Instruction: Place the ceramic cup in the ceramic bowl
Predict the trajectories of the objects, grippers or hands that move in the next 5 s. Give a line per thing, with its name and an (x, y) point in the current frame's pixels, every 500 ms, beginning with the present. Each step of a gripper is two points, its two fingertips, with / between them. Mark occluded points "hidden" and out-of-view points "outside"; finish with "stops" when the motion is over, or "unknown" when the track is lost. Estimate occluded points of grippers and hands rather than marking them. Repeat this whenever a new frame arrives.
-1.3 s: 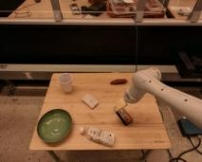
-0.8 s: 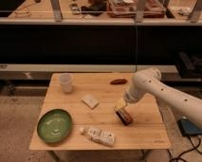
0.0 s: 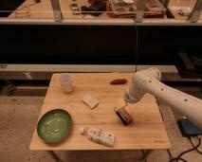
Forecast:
robot's right gripper: (132, 102)/(115, 110) (132, 101)/(115, 109) (122, 82)/(106, 90) (108, 71)/(92, 76) (97, 69)/(80, 68) (90, 71)/(72, 70) (90, 71)/(72, 70) (81, 69)/(63, 67) (82, 73)/(64, 71) (77, 77)/(59, 76) (72, 80)/(64, 80)

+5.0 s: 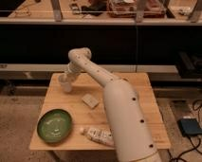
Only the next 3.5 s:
translucent white cup: (66, 83) (62, 82) (63, 82) (64, 83) (47, 94) (43, 109) (47, 114) (52, 116)
robot's right gripper: (72, 80)/(64, 80) (68, 79)/(66, 79) (70, 79)/(69, 79) (72, 79)/(71, 80) (55, 90)/(54, 90) (50, 103)/(49, 104) (58, 108)/(48, 115) (63, 103)/(46, 115)

